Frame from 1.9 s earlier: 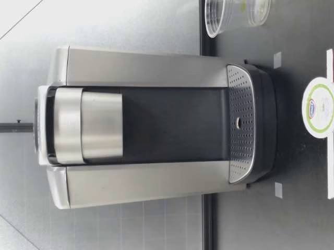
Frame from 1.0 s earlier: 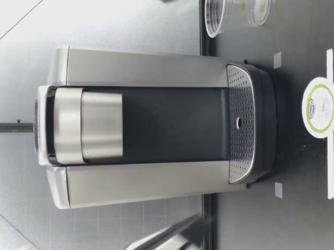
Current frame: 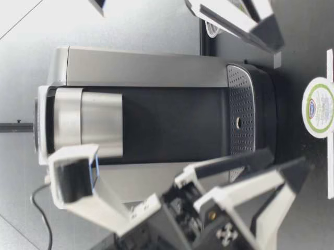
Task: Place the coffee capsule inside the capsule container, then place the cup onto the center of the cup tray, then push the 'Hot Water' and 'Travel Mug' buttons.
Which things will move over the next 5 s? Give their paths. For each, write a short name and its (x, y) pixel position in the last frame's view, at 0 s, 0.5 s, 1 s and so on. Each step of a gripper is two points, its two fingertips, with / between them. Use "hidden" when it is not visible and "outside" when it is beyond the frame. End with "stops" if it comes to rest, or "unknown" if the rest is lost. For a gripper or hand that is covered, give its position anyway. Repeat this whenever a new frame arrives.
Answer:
white coffee capsule: (320, 108) (320, 108) (320, 108) (320, 108) (320, 110) (320, 113) (313, 122) (298, 143) (289, 155) stops
silver coffee machine lid: (59, 126) (59, 126) (59, 126) (59, 126) (59, 126) (59, 126) (59, 126) (59, 126) (59, 126) (52, 126) (43, 126)
robot's left gripper: (258, 152)/(300, 168) (271, 136)/(318, 149) (284, 124)/outside (290, 115)/outside (294, 105)/outside (300, 102)/outside (281, 129)/(311, 135) (249, 149)/(272, 159) stops
robot's right gripper: (269, 41)/(266, 43) (292, 48)/(289, 49) (300, 55)/(297, 57) (305, 64)/(302, 65) (307, 64)/(303, 66) (305, 67)/(301, 68) (185, 71)/(185, 71) (103, 103)/(105, 102) (73, 101)/(76, 100) (45, 98)/(48, 97) outside

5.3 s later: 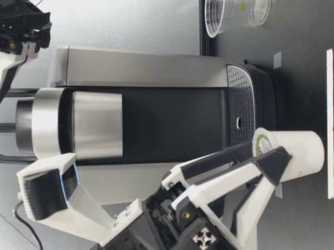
white coffee capsule: (289, 155) (282, 154) (235, 140) (158, 127) (24, 132) (27, 126) (36, 125) (43, 124) (51, 124) (56, 124) (56, 124)
silver coffee machine lid: (38, 126) (26, 126) (21, 126) stops
robot's left gripper: (250, 149)/(273, 159) (246, 149)/(268, 158) (236, 144)/(256, 153) (92, 118)/(101, 127) outside/(14, 131) (6, 120)/(29, 125) (12, 118)/(38, 121) (15, 118)/(49, 122) (14, 119)/(53, 122) (38, 145)/(53, 146) (58, 177)/(54, 196)
robot's right gripper: outside outside (2, 94)/(4, 92) outside outside outside outside outside outside outside (9, 81)/(11, 80)

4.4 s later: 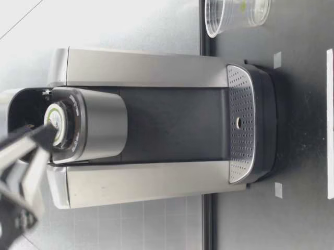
silver coffee machine lid: (19, 126) (19, 126) (20, 126) (30, 126) (46, 126) (56, 126) stops
robot's left gripper: (30, 138)/(52, 135) (57, 173)/(53, 192) (61, 180)/(56, 199) (66, 181)/(63, 201) (67, 182)/(62, 203) (67, 182)/(61, 204) (85, 188)/(81, 205) (91, 189)/(89, 206) (99, 192)/(98, 212) (107, 196)/(109, 216) (110, 197)/(112, 217)
robot's right gripper: outside (3, 75)/(5, 73) (12, 98)/(13, 96) outside (9, 96)/(11, 95) (14, 93)/(17, 92) (15, 38)/(18, 38) outside outside outside outside

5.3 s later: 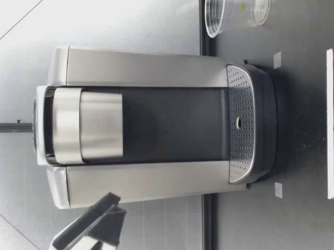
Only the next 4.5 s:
clear plastic cup: (236, 10) (231, 16) (210, 48) (198, 91) (204, 110) (208, 118) (210, 122) (212, 121) (213, 119) (214, 118)
robot's left gripper: (111, 197)/(113, 218) (116, 199)/(120, 220) (114, 205)/(117, 227) (112, 209)/(114, 234) (111, 209)/(114, 234) (112, 209)/(114, 234) (115, 214)/(118, 240) (103, 222)/(102, 249) (102, 222)/outside (103, 222)/outside
robot's right gripper: outside outside (169, 11)/(171, 10) (168, 59)/(170, 58) (175, 76)/(177, 74) (179, 83)/(181, 81) (179, 89)/(183, 85) (169, 101)/(192, 78) (183, 69)/(205, 45) (155, 62)/(180, 43)

